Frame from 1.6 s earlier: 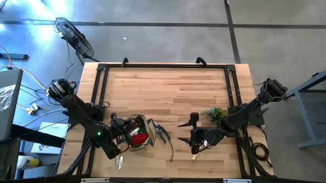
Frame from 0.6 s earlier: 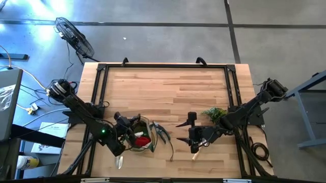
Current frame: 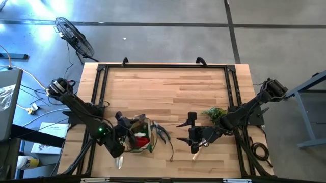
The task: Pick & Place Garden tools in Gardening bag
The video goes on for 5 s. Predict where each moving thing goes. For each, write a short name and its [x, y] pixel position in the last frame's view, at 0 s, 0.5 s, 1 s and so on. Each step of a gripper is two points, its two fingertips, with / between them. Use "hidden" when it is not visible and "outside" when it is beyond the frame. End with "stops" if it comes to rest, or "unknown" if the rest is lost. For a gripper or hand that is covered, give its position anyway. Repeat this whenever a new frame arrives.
small wooden-handled garden tool: [201, 149] [201, 149] [201, 149] [201, 149] [201, 149] [201, 149] hidden hidden hidden [189, 143] [185, 147]
robot's left gripper: [139, 120]/[142, 124] [143, 123]/[145, 128] [143, 125]/[145, 129] [143, 125]/[145, 130] [143, 126]/[145, 130] [144, 128]/[146, 133] [144, 130]/[146, 134] [144, 130]/[146, 134] [145, 132]/[146, 137] [147, 129]/[149, 134] [163, 138]/[164, 143]
robot's right gripper: [177, 138]/[176, 127] [181, 146]/[178, 136] [195, 156]/[189, 148] [199, 161]/[193, 153] [199, 163]/[193, 155] [200, 161]/[194, 153] [200, 160]/[194, 153] [198, 158]/[195, 155] [195, 155]/[193, 153] [184, 147]/[183, 145] [184, 157]/[182, 154]

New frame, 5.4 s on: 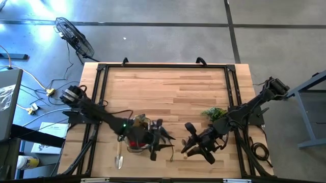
small wooden-handled garden tool: [184, 148] [184, 148] [182, 145] [182, 144] [181, 143] [181, 143] [181, 144] [181, 143] [181, 141] [165, 139] [152, 132]
robot's left gripper: [175, 140]/[175, 145] [181, 144]/[179, 150] [182, 142]/[180, 148] [182, 144]/[180, 149] [183, 144]/[181, 149] [184, 143]/[182, 149] [183, 145]/[182, 148] [183, 144]/[182, 146] [184, 141]/[183, 144] [170, 141]/[170, 144] [143, 122]/[145, 125]
robot's right gripper: [184, 156]/[182, 154] [183, 156]/[182, 154] [181, 153]/[180, 151] [180, 150]/[178, 148] [179, 149]/[177, 146] [179, 148]/[177, 146] [179, 149]/[177, 146] [178, 148]/[175, 141] [187, 154]/[182, 141] [190, 147]/[187, 135] [189, 145]/[186, 132]

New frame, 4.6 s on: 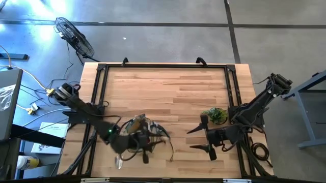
small wooden-handled garden tool: [161, 138] [150, 130] [139, 122] [138, 122] [139, 123] [141, 124] stops
robot's left gripper: [165, 137]/[165, 140] [141, 120]/[142, 122] [138, 117]/[139, 119] [138, 119]/[139, 120] [139, 120]/[140, 122] [139, 121]/[141, 124] [140, 121]/[142, 124] [143, 124]/[144, 128] [144, 129]/[145, 134] [145, 135]/[146, 140] [147, 141]/[147, 146]
robot's right gripper: [190, 146]/[187, 134] [189, 145]/[186, 132] [189, 145]/[186, 133] [186, 142]/[184, 130] [185, 141]/[182, 130] [185, 141]/[182, 130] [185, 141]/[182, 130] [183, 138]/[182, 127] [172, 136]/[174, 128] [167, 137]/[169, 130] [167, 135]/[170, 128]

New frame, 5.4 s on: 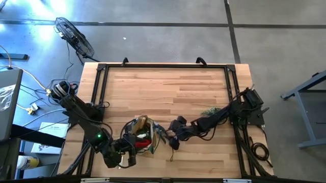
green and beige gardening bag: [141, 136] [141, 136] [141, 136] [140, 139] [139, 143] stops
teal-handled pruning shears: [160, 131] [161, 131] [162, 131] [163, 130] [168, 120] [173, 109] [169, 112] [169, 114] [169, 117] stops
robot's left gripper: [147, 140]/[148, 145] [147, 141]/[148, 146] [147, 141]/[148, 146] [147, 140]/[147, 145] [147, 142]/[147, 146] [146, 135]/[147, 140] [153, 117]/[156, 121] [161, 132]/[162, 137] [158, 121]/[160, 125] [166, 118]/[168, 122] [165, 114]/[167, 118]
robot's right gripper: [165, 137]/[168, 130] [165, 137]/[168, 130] [166, 135]/[169, 127] [169, 129]/[169, 128] [176, 118]/[176, 117] [181, 105]/[181, 104] [175, 110]/[176, 109] [175, 111]/[176, 110] [176, 115]/[177, 114] stops

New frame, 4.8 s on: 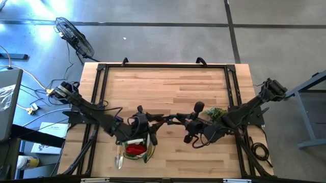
teal-handled pruning shears: [170, 119] [170, 119] [170, 119] [169, 120] [167, 122] [165, 124] [153, 131] [137, 139] [130, 138] stops
robot's left gripper: [164, 114]/[167, 119] [165, 115]/[167, 119] [166, 118]/[168, 122] [166, 120]/[167, 123] [166, 121]/[167, 123] [166, 121]/[167, 123] [152, 128]/[153, 130] [139, 138]/[140, 140] [127, 136]/[127, 136] [124, 130]/[124, 130] [125, 135]/[125, 135]
robot's right gripper: [176, 116]/[177, 115] [176, 116]/[176, 115] [177, 115]/[177, 113] [177, 115]/[177, 113] [176, 117]/[176, 114] [176, 125]/[179, 115] [183, 118]/[189, 109] [183, 124]/[187, 114] [181, 130]/[184, 119] stops

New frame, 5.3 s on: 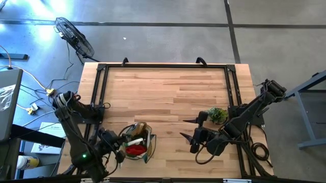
green and beige gardening bag: [139, 143] [144, 146] [149, 149] [151, 150] stops
small wooden-handled garden tool: [140, 130] [146, 133] [152, 135] [155, 137] stops
teal-handled pruning shears: [129, 138] [135, 139] [140, 139] [142, 140] stops
robot's left gripper: [126, 137]/[126, 137] [130, 138]/[130, 138] [140, 141]/[140, 141] [141, 141]/[144, 144] [141, 140]/[146, 147] [133, 140]/[139, 147] [119, 150]/[127, 155] [113, 154]/[121, 157] [114, 152]/[123, 155] [116, 150]/[124, 153] [117, 150]/[125, 153]

